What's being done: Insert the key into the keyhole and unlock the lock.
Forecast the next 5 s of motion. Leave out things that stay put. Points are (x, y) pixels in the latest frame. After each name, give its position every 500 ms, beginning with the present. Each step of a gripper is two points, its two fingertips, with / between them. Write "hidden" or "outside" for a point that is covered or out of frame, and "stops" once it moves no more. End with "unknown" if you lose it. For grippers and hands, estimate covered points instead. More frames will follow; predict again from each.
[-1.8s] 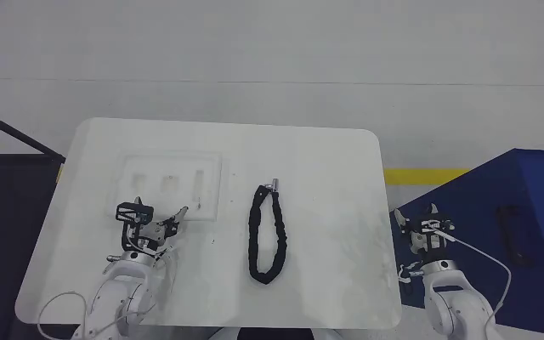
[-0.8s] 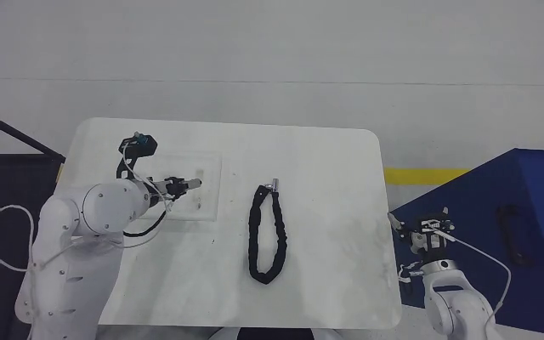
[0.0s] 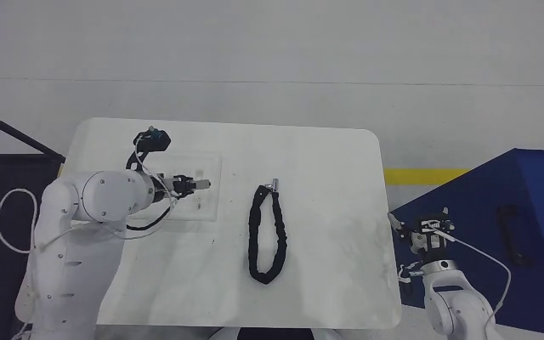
silver key: (199, 202) (199, 202) hidden hidden hidden hidden (187, 194) (163, 184) (144, 176) stops
robot's left gripper: (162, 185)/(211, 183) (177, 192)/(222, 196) (178, 193)/(223, 198) (181, 198)/(218, 202) (191, 200)/(210, 203) (195, 199)/(203, 200) (189, 193)/(190, 193) (166, 169)/(166, 169) (136, 169)/(136, 169) stops
robot's right gripper: (386, 215)/(440, 209) (386, 215)/(440, 209) (386, 215)/(440, 209) (386, 215)/(440, 209) (386, 215)/(440, 209) (386, 215)/(440, 209) (386, 215)/(440, 209) (386, 215)/(440, 209) (386, 215)/(440, 209) (386, 215)/(440, 209) (297, 211)/(352, 197)

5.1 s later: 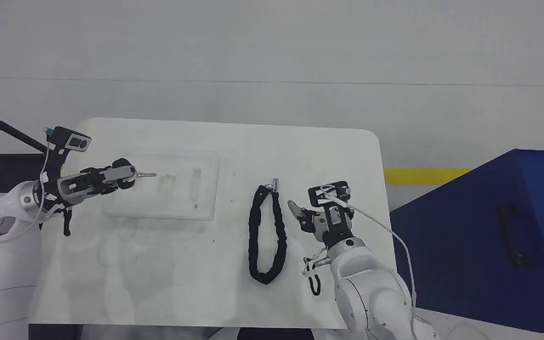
robot's right gripper: (287, 205)/(342, 191) (274, 211)/(328, 195) (255, 209)/(306, 195) (255, 216)/(301, 202) (251, 206)/(297, 196) (254, 209)/(292, 202) (244, 209)/(288, 202) (244, 211)/(287, 204) (250, 211)/(275, 207) (251, 209)/(272, 207) (258, 207)/(259, 207)

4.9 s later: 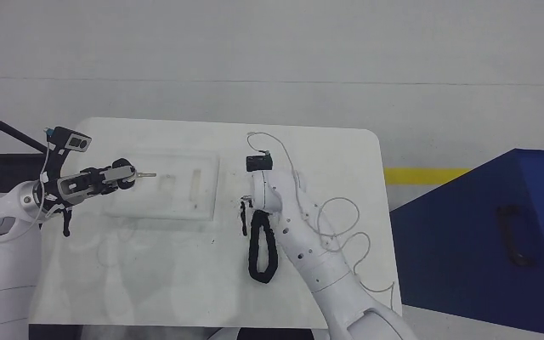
black chain lock: (263, 233) (261, 233) (259, 233) (259, 233) (258, 231) (255, 227) (252, 223) (248, 215) (233, 203) (213, 208) (218, 208)
robot's right gripper: (260, 206)/(265, 206) (263, 207)/(263, 207) (250, 209)/(267, 207) (255, 207)/(268, 206) (252, 204)/(266, 203) (259, 201)/(260, 201) (252, 191)/(253, 191) (249, 192)/(250, 192) (230, 187)/(231, 186) (212, 188)/(212, 187) (212, 185)/(212, 185)

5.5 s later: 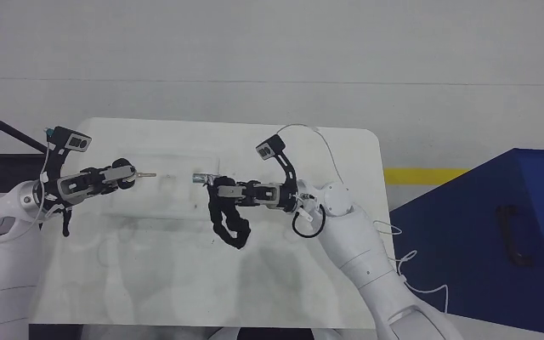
silver key: (143, 175) (152, 178) (159, 180) (167, 188) (170, 190) (173, 190) (175, 192) (174, 194) (171, 194) (167, 194) (165, 202)
black chain lock: (224, 209) (220, 216) (218, 219) (218, 220) (217, 220) (216, 221) (218, 222) (216, 224) (217, 230) (218, 238) (221, 244)
robot's left gripper: (136, 169)/(136, 169) (146, 172)/(145, 172) (150, 174)/(150, 174) (159, 182)/(159, 182) (164, 185)/(164, 185) (166, 185)/(166, 185) (169, 188)/(168, 188) (167, 190)/(167, 190) (165, 191)/(165, 191) (150, 184)/(150, 184) (154, 199)/(154, 199)
robot's right gripper: (216, 192)/(215, 192) (210, 201)/(210, 201) (208, 208)/(208, 208) (209, 205)/(209, 205) (205, 206)/(205, 206) (206, 207)/(206, 207) (209, 209)/(209, 209) (207, 212)/(207, 212) (206, 212)/(207, 212) (208, 229)/(208, 229) (211, 233)/(211, 232)

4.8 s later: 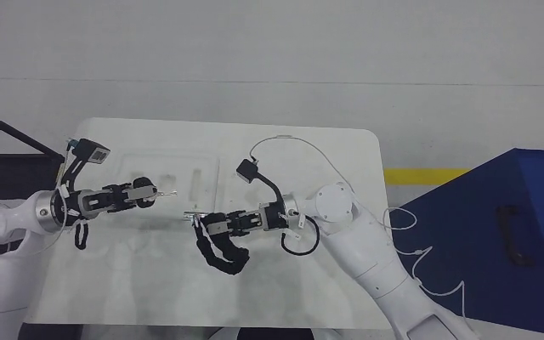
silver key: (164, 194) (167, 213) (163, 212) (172, 219) (174, 221) (178, 224) stops
black chain lock: (218, 242) (225, 247) (224, 246) (225, 248) (223, 247) (220, 248) (219, 248) (220, 251) (225, 254) stops
robot's left gripper: (157, 190)/(157, 190) (160, 208)/(160, 208) (157, 206)/(157, 206) (165, 214)/(165, 214) (169, 216)/(169, 216) (174, 220)/(174, 220) (175, 221)/(174, 221) (179, 224)/(179, 225) (163, 210)/(143, 225) (169, 218)/(142, 233) (175, 224)/(170, 228)
robot's right gripper: (206, 231)/(207, 231) (213, 235)/(213, 235) (213, 235)/(213, 235) (214, 238)/(215, 238) (212, 238)/(212, 238) (208, 240)/(209, 240) (207, 240)/(208, 239) (209, 241)/(209, 241) (214, 244)/(214, 244) stops

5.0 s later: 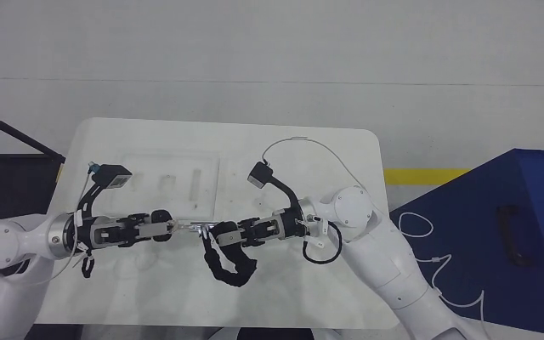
silver key: (178, 226) (182, 231) (182, 233) (182, 234) (182, 235) (182, 235) (183, 235) (188, 235) (194, 235) (201, 231) (206, 229)
black chain lock: (227, 252) (231, 253) (231, 255) (231, 256) (231, 257) (231, 257) (232, 256) (236, 251) (241, 246) (245, 244) (247, 243)
robot's left gripper: (175, 224)/(170, 228) (178, 232)/(178, 232) (182, 238)/(182, 238) (182, 238)/(182, 238) (182, 238)/(182, 238) (182, 238)/(182, 238) (184, 238)/(183, 238) (197, 242)/(197, 243) (193, 234)/(193, 235) (199, 230)/(199, 231) (211, 229)/(211, 230)
robot's right gripper: (216, 242)/(216, 242) (219, 245)/(219, 245) (220, 248)/(220, 248) (220, 248)/(220, 248) (220, 248)/(220, 248) (220, 248)/(220, 248) (219, 246)/(219, 246) (227, 237)/(227, 237) (230, 234)/(230, 234) (230, 233)/(230, 233) (233, 231)/(233, 231)

